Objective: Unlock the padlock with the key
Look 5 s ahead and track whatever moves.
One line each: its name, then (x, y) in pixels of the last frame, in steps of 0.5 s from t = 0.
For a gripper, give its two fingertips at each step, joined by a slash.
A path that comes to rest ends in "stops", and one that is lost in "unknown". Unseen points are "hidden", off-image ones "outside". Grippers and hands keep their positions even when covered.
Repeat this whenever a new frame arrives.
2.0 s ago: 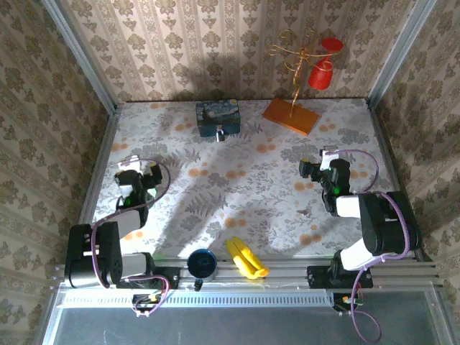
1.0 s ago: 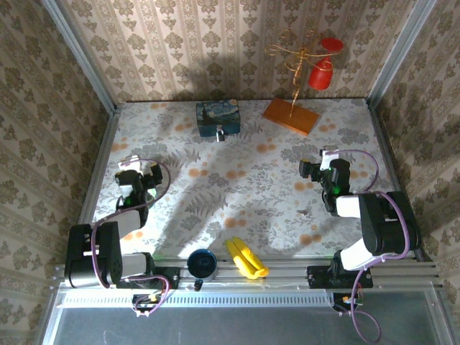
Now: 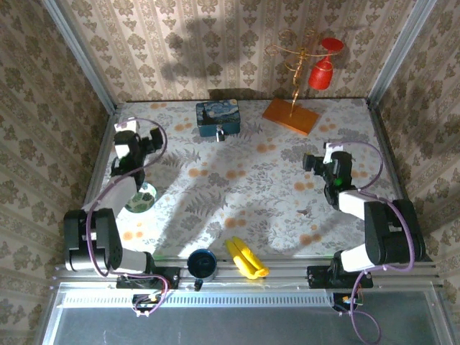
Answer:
blue painted tin box: (218, 118) (218, 118) (218, 118) (218, 118) (220, 119) (221, 119) (226, 132) (234, 156) (238, 166) stops
small metal padlock: (220, 135) (220, 135) (220, 135) (220, 135) (221, 136) (222, 136) (226, 149) (232, 173) (235, 184) stops
robot's left gripper: (129, 136)/(154, 130) (158, 108)/(180, 102) (185, 112)/(198, 107) (189, 110)/(199, 105) (192, 117)/(202, 113) (201, 118)/(208, 115) (204, 129)/(211, 127) (214, 153)/(221, 152) (215, 171)/(222, 170) (212, 161)/(222, 159) (206, 153)/(229, 149)
robot's right gripper: (310, 154)/(335, 155) (301, 147)/(327, 152) (250, 129)/(272, 132) (229, 111)/(247, 114) (233, 109)/(246, 113) (233, 111)/(241, 114) (238, 124)/(245, 126) (249, 151)/(257, 153) (252, 166)/(260, 168) (246, 156)/(258, 159) (253, 158)/(276, 161)

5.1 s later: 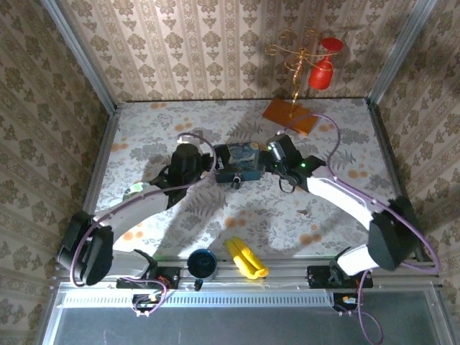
robot's left gripper: (202, 151)/(225, 148) (186, 162)/(209, 159) (190, 165)/(212, 162) (190, 165)/(213, 163) (191, 166)/(214, 164) (192, 165)/(214, 163) (192, 165)/(215, 163) (193, 165)/(215, 163) (193, 166)/(215, 163) (193, 166)/(215, 163) (195, 160)/(215, 156)
robot's right gripper: (261, 159)/(283, 162) (304, 207)/(320, 213) (305, 210)/(319, 217) (297, 205)/(310, 210) (287, 214)/(300, 217) (291, 214)/(303, 217) (291, 216)/(302, 217) (298, 220)/(306, 221) (299, 220)/(303, 221) (299, 214)/(299, 214) (283, 196)/(283, 196)

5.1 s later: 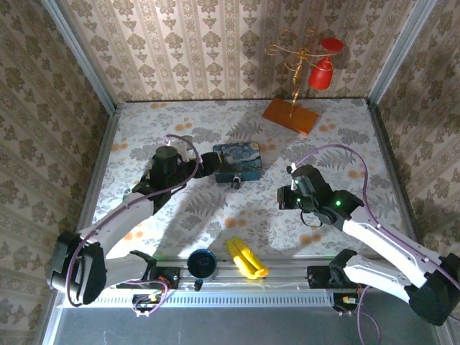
small silver key: hidden (259, 185) (257, 185) (255, 185) (255, 184) (256, 183) (254, 177) (252, 171) (248, 180) stops
robot's left gripper: (200, 159)/(218, 156) (225, 160)/(235, 163) (245, 165)/(250, 172) (256, 169)/(259, 176) (262, 172)/(265, 178) (260, 173)/(262, 176) (256, 172)/(256, 172) (250, 164)/(250, 164) (246, 175)/(246, 175) stops
robot's right gripper: (279, 194)/(279, 194) (263, 186)/(263, 186) (258, 185)/(258, 185) (258, 186)/(258, 186) (258, 186)/(258, 186) (258, 186)/(258, 186) (261, 183)/(261, 183) (255, 186)/(265, 182) (252, 186)/(258, 179) (251, 188)/(254, 181) (248, 187)/(251, 180)

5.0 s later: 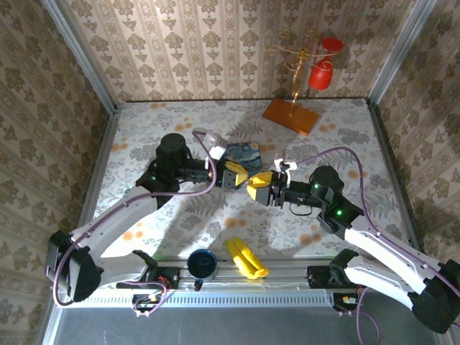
small silver key: (249, 180) (249, 180) (247, 179) (253, 174) (266, 175) (283, 183) (288, 186) (288, 187) stops
robot's left gripper: (247, 175)/(247, 175) (248, 174)/(248, 175) (247, 172)/(247, 173) (235, 153)/(241, 166) (214, 163)/(235, 163) (215, 181)/(240, 182) (229, 179)/(252, 186) (227, 177)/(245, 182) (228, 175)/(243, 178) (227, 177)/(240, 180) (228, 176)/(239, 177)
robot's right gripper: (248, 187)/(251, 180) (248, 185)/(250, 180) (249, 182)/(249, 182) (253, 179)/(253, 179) (270, 183)/(270, 183) (286, 189)/(286, 189) (289, 192)/(289, 192) (289, 192)/(289, 192) stops

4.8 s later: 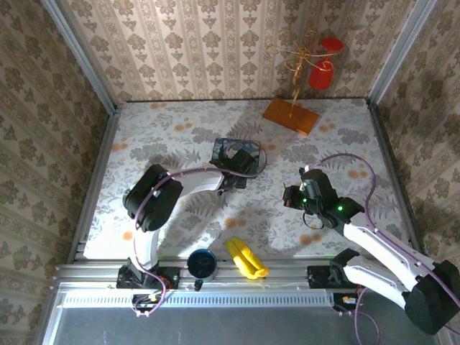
blue painted tin box: (236, 157) (236, 157) (236, 157) (236, 157) (236, 157) (236, 158) (238, 159) (240, 160) (245, 159) (251, 158) (251, 160)
small silver key: (285, 186) (284, 185) (284, 185) (283, 185) (283, 185) (283, 184) (281, 184) (280, 183) (275, 184) (268, 184) (270, 185)
robot's left gripper: (227, 176)/(240, 178) (229, 175)/(238, 176) (231, 177)/(242, 178) (229, 177)/(238, 178) (232, 176)/(241, 176) (233, 179)/(240, 179) (236, 177)/(239, 176) (242, 179)/(243, 179) (251, 173)/(251, 173) (256, 170)/(256, 170) (250, 180)/(251, 179)
robot's right gripper: (286, 193)/(286, 193) (285, 192)/(285, 192) (285, 191)/(285, 191) (284, 191)/(284, 191) (284, 190)/(284, 190) (283, 191)/(283, 191) (283, 192)/(283, 192) (281, 189)/(281, 189) (274, 189)/(274, 189) (266, 188)/(266, 188) (271, 191)/(271, 191)

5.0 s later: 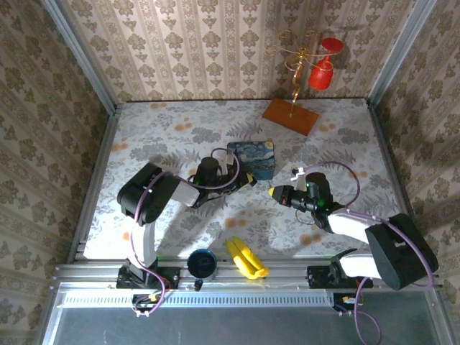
small silver key: (270, 185) (275, 185) (276, 185) (277, 185) (277, 183) (278, 183) (278, 183) (278, 183) (278, 188) (274, 197) (264, 196)
robot's left gripper: (250, 180)/(251, 179) (243, 182)/(258, 180) (238, 182)/(257, 184) (240, 175)/(257, 178) (240, 178)/(252, 181) (240, 177)/(253, 181) (241, 175)/(252, 177) (245, 175)/(250, 176) (246, 180)/(251, 180) (250, 183)/(255, 182) (255, 179)/(260, 177)
robot's right gripper: (271, 191)/(271, 191) (276, 190)/(276, 190) (277, 192)/(277, 192) (277, 191)/(277, 191) (277, 190)/(277, 190) (278, 189)/(278, 189) (279, 189)/(279, 189) (279, 189)/(279, 189) (280, 198)/(280, 198) (276, 202)/(276, 202) (264, 199)/(264, 199)

